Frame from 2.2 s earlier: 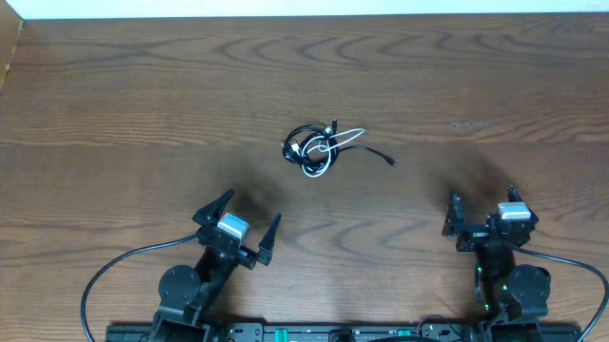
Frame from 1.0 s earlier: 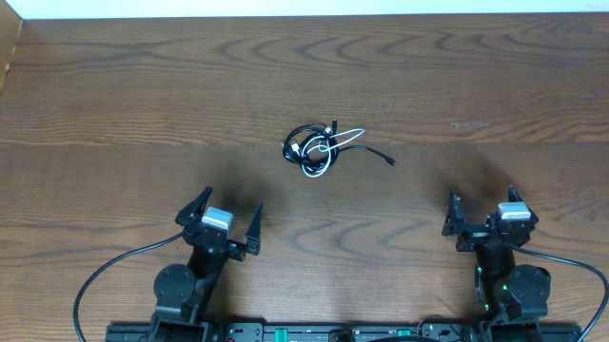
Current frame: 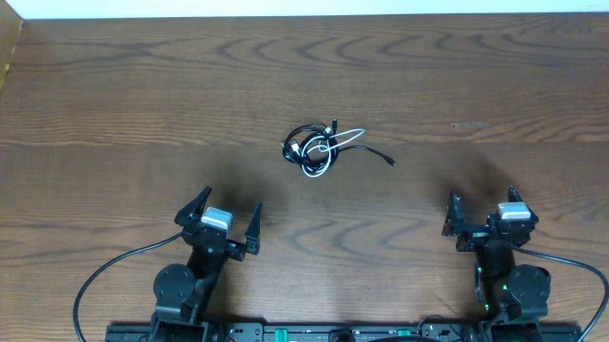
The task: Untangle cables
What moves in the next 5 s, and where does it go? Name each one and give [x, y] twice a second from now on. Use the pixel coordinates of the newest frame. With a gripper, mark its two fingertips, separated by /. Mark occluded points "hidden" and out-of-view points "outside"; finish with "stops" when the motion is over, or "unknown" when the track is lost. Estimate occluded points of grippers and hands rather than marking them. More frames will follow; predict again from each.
robot's left gripper: [212, 189]/[259, 205] [212, 189]/[259, 205] [212, 189]/[259, 205] [212, 189]/[259, 205] [212, 189]/[259, 205] [212, 189]/[259, 205] [212, 189]/[259, 205] [212, 189]/[259, 205] [211, 189]/[259, 205] [208, 195]/[255, 204] [202, 193]/[249, 195]

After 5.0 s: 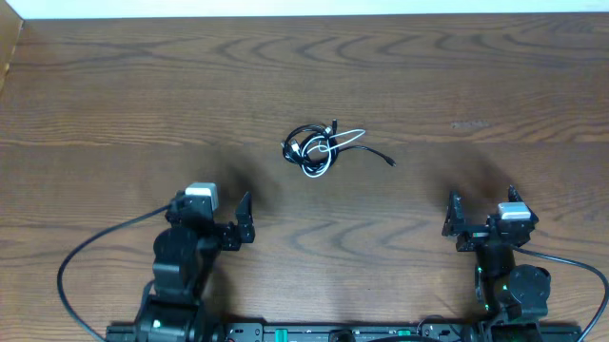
black cable: [321, 149] [321, 149] [321, 149] [321, 149] [321, 149] [321, 149] [321, 149] [321, 149] [333, 168] [354, 186] [365, 192]
white cable: [324, 151] [324, 151] [324, 151] [324, 151] [324, 151] [324, 151] [324, 151] [324, 151] [332, 173] [351, 193] [363, 201]
robot's left gripper: [202, 193]/[249, 195] [209, 195]/[254, 197] [211, 197]/[255, 198] [211, 196]/[255, 198] [210, 191]/[255, 193] [208, 160]/[254, 159] [231, 168]/[272, 160] [251, 147]/[283, 135] [294, 161]/[296, 161] [334, 177]/[336, 177] [340, 179]/[341, 179]
robot's right gripper: [453, 192]/[506, 189] [452, 192]/[506, 190] [446, 195]/[496, 195] [443, 181]/[493, 178] [437, 172]/[486, 167] [435, 171]/[484, 166] [435, 171]/[484, 166] [435, 171]/[483, 165] [433, 172]/[481, 166] [398, 178]/[431, 170] [373, 190]/[396, 185]

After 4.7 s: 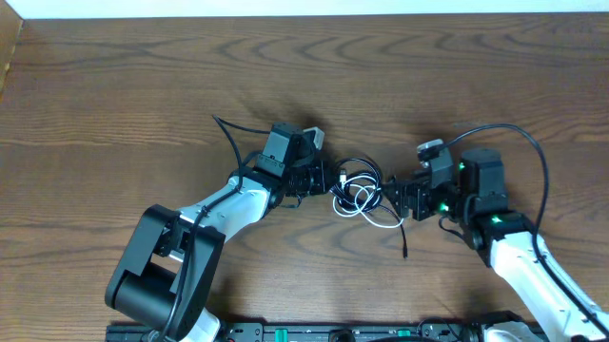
black cable: [364, 191] [365, 193] [363, 199] [343, 192] [324, 185] [304, 178] [307, 179] [309, 181] [309, 181] [308, 180] [314, 176]
white cable: [362, 199] [364, 202] [361, 207] [347, 200] [333, 192] [320, 184] stops
robot's left gripper: [337, 178]/[339, 178] [340, 181]/[341, 181] [333, 187]/[334, 187] [283, 167]/[284, 166] [270, 177]/[273, 175] [264, 183]/[267, 182] [271, 157]/[292, 154] [288, 160]/[309, 162] [288, 171]/[306, 172] [257, 171]/[280, 167] [291, 171]/[292, 170]
robot's right gripper: [382, 187]/[409, 179] [372, 193]/[393, 190] [375, 192]/[376, 192] [376, 179]/[376, 179] [372, 171]/[382, 171] [354, 177]/[371, 179] [353, 179]/[368, 182] stops

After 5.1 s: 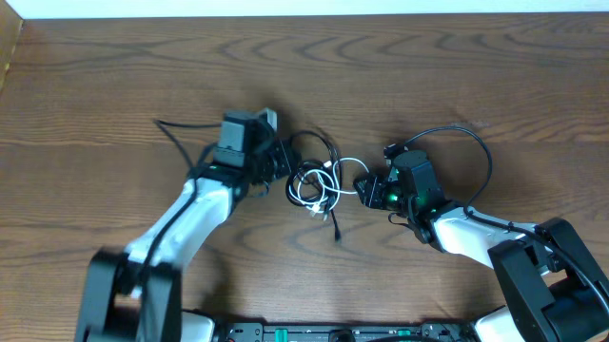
black cable: [315, 176] [263, 160] [249, 156] [243, 155] [237, 159] [237, 159] [248, 153] [258, 148] [264, 143] [275, 150] [291, 168]
white cable: [324, 184] [272, 165] [256, 161] [250, 160] [247, 160] [247, 160] [259, 152] [269, 147] [276, 143] [285, 155] [286, 161]
robot's left gripper: [298, 155]/[300, 155] [257, 109]/[259, 109] [258, 117]/[261, 114] [225, 149]/[246, 138] [182, 172]/[201, 155] [167, 201]/[181, 184] [196, 191]/[211, 176] [227, 167]/[242, 155] [237, 171]/[253, 159] [245, 165]/[246, 164] [255, 133]/[257, 132]

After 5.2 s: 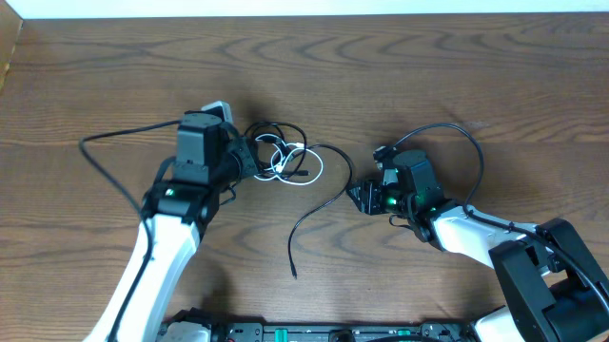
black cable: [299, 177] [299, 177] [307, 175] [311, 173] [301, 171] [299, 170] [298, 176] [297, 184] [296, 191] [311, 191] [338, 190]
white cable: [285, 161] [285, 161] [292, 161] [295, 160] [286, 156] [285, 155] [284, 152] [281, 148] [279, 144] [301, 143] [326, 151]
robot's left gripper: [244, 147]/[255, 143] [254, 159]/[267, 154] [309, 107]/[310, 107] [322, 142]/[341, 141] [224, 148]/[246, 134] [227, 152]/[253, 140] [246, 157]/[266, 151] [249, 140]/[250, 140] [260, 127]/[262, 127] [296, 117]/[297, 117] [296, 133]/[297, 133]
robot's right gripper: [347, 189]/[361, 189] [346, 192]/[361, 191] [347, 191]/[361, 190] [347, 191]/[361, 190] [347, 191]/[361, 190] [347, 191]/[361, 190] [347, 191]/[361, 190] [347, 194]/[361, 193] [331, 157]/[350, 150] [297, 150]/[314, 136] [389, 163]/[389, 163]

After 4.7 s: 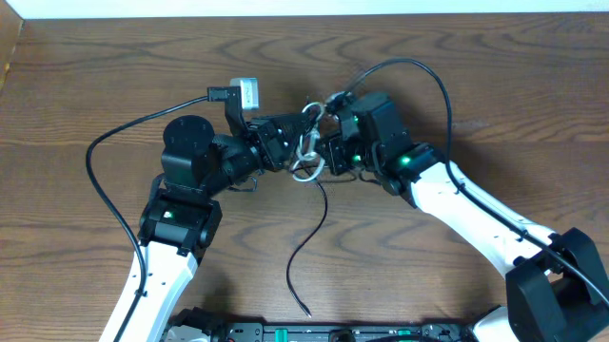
black cable: [316, 191] [352, 190] [332, 195] [342, 195] [350, 195] [365, 194] [372, 193] [366, 191] [363, 193] [321, 179] [322, 183]
white cable: [309, 143] [338, 157] [298, 158] [304, 165] [322, 173] [331, 171] [334, 175] [331, 175] [335, 165] [306, 161] [307, 162]
robot's left gripper: [306, 116]/[307, 116] [264, 134]/[266, 133] [226, 132]/[228, 131] [296, 115]/[297, 115] [331, 124]/[332, 124] [323, 118]/[324, 118] [282, 156]/[311, 150] [315, 156]/[335, 153] [311, 149]/[312, 148] [234, 127]/[235, 127] [261, 122]/[271, 119]
robot's right gripper: [317, 145]/[324, 142] [431, 163]/[431, 163] [422, 147]/[423, 148] [322, 156]/[341, 144] [313, 158]/[332, 146] [337, 152]/[339, 152] [364, 152]/[364, 152] [333, 149]/[333, 149] [356, 165]/[356, 165] [416, 166]/[432, 169] [332, 165]/[359, 158]

